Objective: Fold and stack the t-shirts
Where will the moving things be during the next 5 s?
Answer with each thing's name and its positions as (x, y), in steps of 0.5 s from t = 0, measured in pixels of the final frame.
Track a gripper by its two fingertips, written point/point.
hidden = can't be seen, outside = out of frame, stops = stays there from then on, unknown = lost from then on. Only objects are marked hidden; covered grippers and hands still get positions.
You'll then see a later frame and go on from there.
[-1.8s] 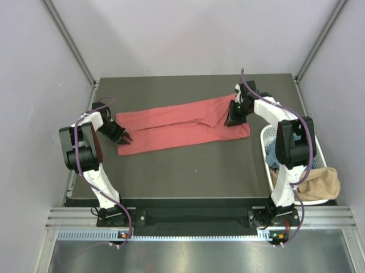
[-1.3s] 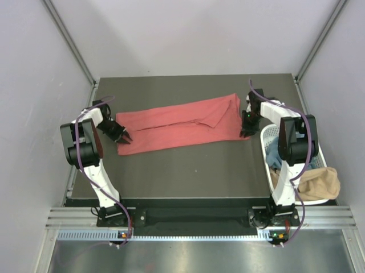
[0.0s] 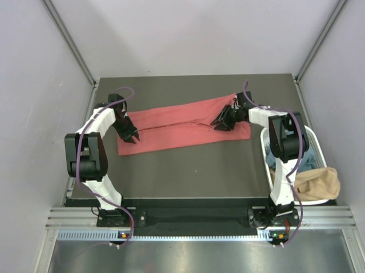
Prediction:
robot's right gripper: (211, 125)/(214, 128) (210, 121)/(211, 121) (196, 99)/(199, 103) (215, 108)/(221, 112) (225, 127)/(234, 130) (232, 135)/(241, 138) (235, 134)/(245, 136) (231, 116)/(238, 117) (229, 109)/(234, 110) (228, 106)/(232, 107) (224, 103)/(228, 104)

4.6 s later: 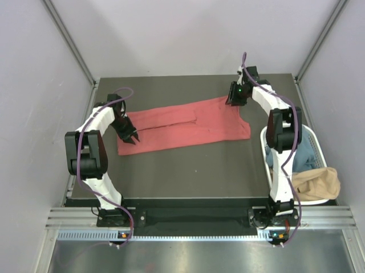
robot's left gripper: (135, 143)/(139, 141) (135, 147)/(138, 144) (135, 147)/(138, 145) (135, 149)/(138, 147) (135, 149)/(139, 147) (135, 149)/(139, 147) (136, 149)/(139, 147) (136, 149)/(139, 147) (136, 149)/(139, 147) (141, 143)/(145, 140) (179, 113)/(182, 111)
robot's right gripper: (226, 104)/(231, 105) (224, 101)/(228, 101) (224, 101)/(227, 102) (225, 98)/(229, 99) (225, 101)/(228, 101) (226, 101)/(226, 101) (227, 98)/(227, 98) (224, 89)/(224, 89) (223, 92)/(223, 92) (222, 97)/(229, 99) (235, 106)/(247, 109)

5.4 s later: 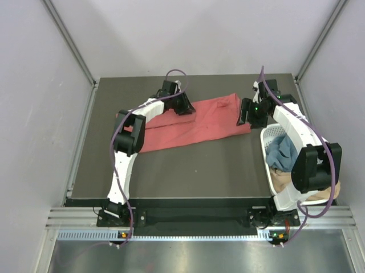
robot's left gripper: (192, 112)/(195, 111) (195, 111)/(198, 109) (195, 110)/(198, 108) (196, 108)/(196, 108) (193, 106)/(193, 106) (191, 106)/(191, 106) (187, 104)/(187, 104) (182, 111)/(186, 109) (157, 122)/(160, 121) (138, 140)/(140, 138) (136, 142)/(138, 140)
robot's right gripper: (238, 125)/(251, 127) (239, 130)/(252, 132) (239, 131)/(252, 134) (238, 131)/(251, 134) (238, 133)/(251, 137) (237, 135)/(251, 138) (237, 136)/(251, 139) (236, 130)/(246, 133) (232, 124)/(236, 126) (239, 128)/(244, 130) (243, 129)/(250, 130)

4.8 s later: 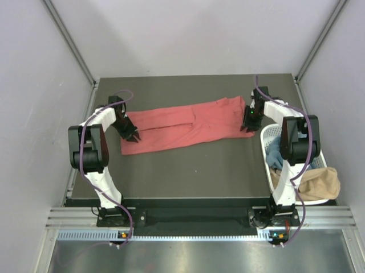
robot's left gripper: (138, 141)/(140, 140) (136, 142)/(138, 141) (135, 145)/(137, 144) (135, 147)/(137, 145) (136, 149)/(138, 147) stops
robot's right gripper: (242, 130)/(247, 132) (232, 122)/(238, 122) (234, 136)/(240, 136) (227, 103)/(237, 104) (219, 97)/(227, 99) (215, 97)/(220, 100) (218, 95)/(221, 97) (224, 97)/(229, 100) (222, 99)/(226, 102) (222, 100)/(226, 103) (215, 101)/(215, 101)

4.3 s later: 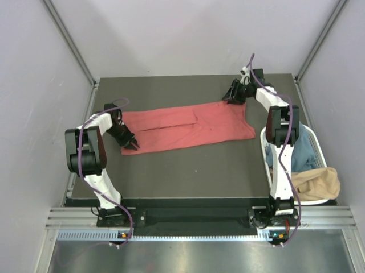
robot's left gripper: (137, 149)/(139, 147) (137, 149)/(139, 147) (137, 151)/(139, 149) (137, 151)/(139, 149) (137, 151)/(139, 149) (138, 151)/(140, 149) (139, 150)/(141, 148) (152, 133)/(155, 131) (188, 114)/(191, 113) (205, 105)/(207, 103) (204, 109)/(207, 108)
robot's right gripper: (222, 100)/(227, 103) (216, 100)/(217, 101) (217, 101)/(218, 101) (220, 92)/(225, 94) (219, 100)/(224, 102) (222, 103)/(222, 103) (225, 97)/(226, 97) (223, 96)/(223, 96) (226, 103)/(227, 103) (227, 107)/(228, 107) (229, 108)/(230, 108)

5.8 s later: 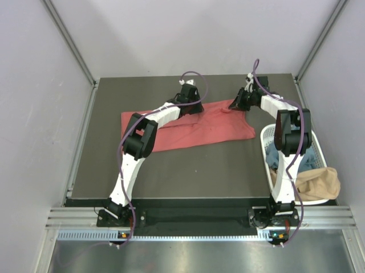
robot's left gripper: (199, 110)/(203, 110) (198, 111)/(202, 110) (202, 108)/(204, 107) (198, 111)/(202, 110) (199, 110)/(199, 110) (196, 107)/(196, 107) (194, 107)/(195, 106) (186, 112)/(191, 111) (174, 127)/(179, 127) (144, 140)/(149, 138) (142, 146)/(146, 144)
robot's right gripper: (229, 108)/(230, 108) (229, 108)/(230, 108) (229, 108)/(230, 108) (229, 108)/(230, 108) (229, 107)/(230, 107) (228, 98)/(228, 98) (225, 103)/(227, 104) (232, 99)/(241, 103) (244, 125)/(246, 125) (247, 135)/(248, 135) (243, 119)/(246, 120)

